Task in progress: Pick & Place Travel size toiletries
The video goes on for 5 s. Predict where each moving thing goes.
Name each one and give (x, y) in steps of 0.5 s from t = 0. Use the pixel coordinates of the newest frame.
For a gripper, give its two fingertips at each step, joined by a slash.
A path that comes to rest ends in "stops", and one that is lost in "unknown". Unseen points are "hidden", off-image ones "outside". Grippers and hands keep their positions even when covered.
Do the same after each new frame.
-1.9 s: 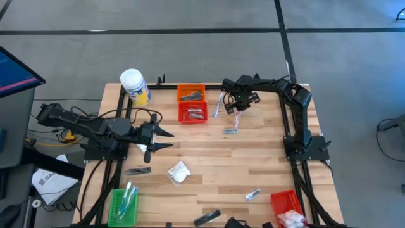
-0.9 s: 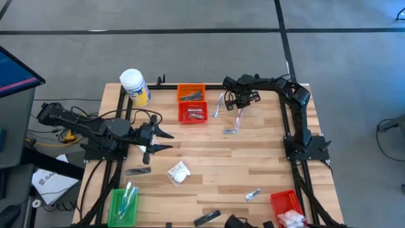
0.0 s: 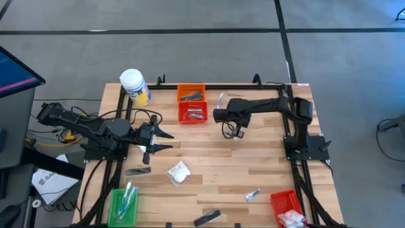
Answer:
wrapped pink toothbrush: (240, 125) (240, 125) (240, 125) (240, 125) (240, 126) (240, 126) (239, 128) (239, 132) (238, 136) (239, 136) (242, 138)
wrapped silver nail clipper: (231, 134) (231, 134) (231, 134) (230, 134) (230, 134) (229, 134) (227, 136) (223, 139) (220, 141) stops
robot's right gripper: (246, 120)/(246, 120) (248, 114)/(248, 112) (249, 123)/(244, 113) (247, 125)/(243, 116) (249, 128)/(245, 118) (247, 129)/(245, 120) (245, 124)/(243, 116) (242, 138)/(244, 132) (241, 138)/(239, 131) (243, 139)/(240, 132) (244, 142)/(244, 141)

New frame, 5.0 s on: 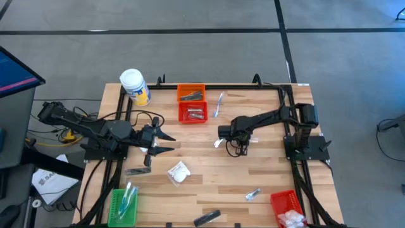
wrapped pink toothbrush: (242, 138) (228, 136) (212, 137) (197, 144) (189, 146) (179, 156) (179, 155) (179, 152) (178, 144) stops
robot's left gripper: (176, 141)/(175, 149) (173, 143)/(171, 151) (160, 153)/(157, 161) (166, 149)/(164, 157) (177, 141)/(176, 149) (181, 144)/(180, 152) (179, 145)/(177, 156) (181, 141)/(179, 156) (181, 143)/(179, 156) (183, 140)/(182, 156) (183, 140)/(182, 152)
robot's right gripper: (244, 142)/(244, 141) (233, 138)/(233, 137) (210, 137)/(210, 137) (188, 146)/(188, 145) (186, 148)/(186, 148) (177, 154)/(177, 153) (178, 152)/(179, 151) (178, 149)/(178, 149) (180, 143)/(180, 142) (179, 146)/(179, 145) (179, 146)/(180, 146)

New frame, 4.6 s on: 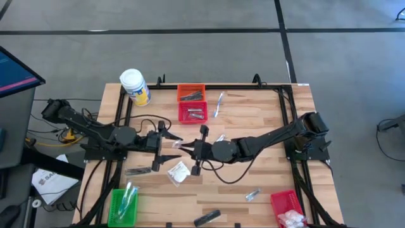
wrapped pink toothbrush: (178, 146) (177, 145) (176, 144) (173, 144) (164, 146) (146, 177) (134, 197) (128, 199) stops
robot's left gripper: (183, 140)/(182, 156) (183, 141)/(182, 151) (183, 145)/(183, 146) (176, 140)/(176, 140) (167, 144)/(167, 145) (155, 171)/(155, 171) (134, 202)/(135, 202) (126, 200)/(126, 200) (127, 199)/(127, 199) (125, 198)/(126, 199) (123, 197)/(127, 201)
robot's right gripper: (179, 146)/(179, 145) (179, 146)/(180, 146) (179, 146)/(180, 143) (184, 164)/(186, 147) (189, 161)/(192, 142) (190, 159)/(192, 140) stops

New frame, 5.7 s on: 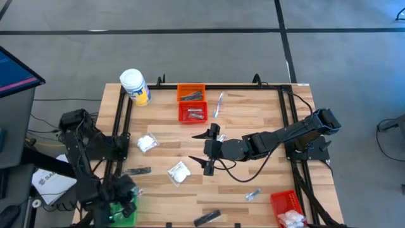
wrapped pink toothbrush: (129, 202) (128, 202) (127, 202) (126, 201) (125, 201) (123, 200) (121, 198) stops
robot's left gripper: (133, 193)/(135, 196) (151, 186)/(151, 186) (153, 198)/(153, 198) (148, 191)/(148, 191) (138, 187)/(138, 187) (132, 188)/(132, 188) (132, 188)/(132, 188) (120, 190)/(120, 190) (126, 191)/(126, 191) (147, 179)/(147, 179) (155, 166)/(156, 167)
robot's right gripper: (189, 156)/(193, 138) (189, 156)/(193, 138) (189, 155)/(193, 137) (189, 155)/(193, 137) (189, 155)/(193, 137) (189, 155)/(193, 137) (189, 155)/(193, 137) (189, 155)/(193, 137) (191, 156)/(194, 139) (213, 162)/(216, 144) (228, 157)/(232, 141)

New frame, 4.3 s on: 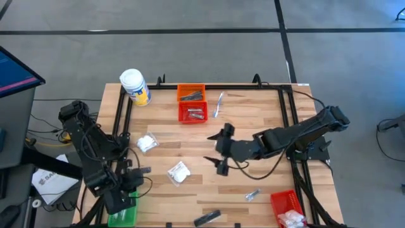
bag of white cotton balls: (147, 142) (147, 142) (147, 142) (147, 142) (147, 142) (146, 143) (146, 144) (146, 145) (153, 158) (161, 174) (167, 182)
robot's left gripper: (140, 185)/(140, 185) (153, 171)/(153, 171) (159, 159)/(159, 159) (155, 140)/(157, 143) (143, 140)/(147, 146) (141, 144)/(147, 154) (142, 146)/(147, 154) (146, 148)/(148, 153) (154, 154)/(156, 158) (163, 172)/(162, 176) (167, 182)/(165, 186)
robot's right gripper: (204, 157)/(208, 140) (221, 159)/(225, 143) (236, 157)/(239, 142) (232, 155)/(236, 139) (231, 154)/(235, 139) (231, 154)/(235, 139) (231, 154)/(235, 139) (231, 154)/(235, 139) (231, 154)/(235, 139) (222, 159)/(225, 143) (199, 186)/(197, 168)

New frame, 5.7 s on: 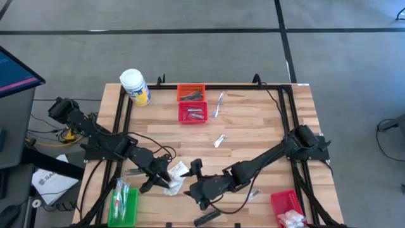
bag of white cotton balls: (173, 186) (174, 184) (175, 184) (175, 184) (186, 181) (215, 185) (251, 196) (281, 205) (284, 209) (287, 213) (289, 215)
robot's left gripper: (171, 185)/(169, 189) (174, 181)/(172, 185) (174, 182)/(172, 186) (174, 182)/(172, 186) (174, 180)/(170, 190) (179, 169)/(175, 184) (190, 157)/(190, 171) (202, 167)/(201, 180) (204, 168)/(203, 182) stops
robot's right gripper: (184, 192)/(181, 177) (181, 190)/(178, 174) (182, 188)/(179, 174) (182, 181)/(181, 180) (187, 179)/(187, 179) (228, 179)/(228, 179) (274, 194)/(274, 194) (292, 204)/(292, 204) (293, 212)/(293, 212) (296, 207)/(296, 207) (295, 205)/(295, 205)

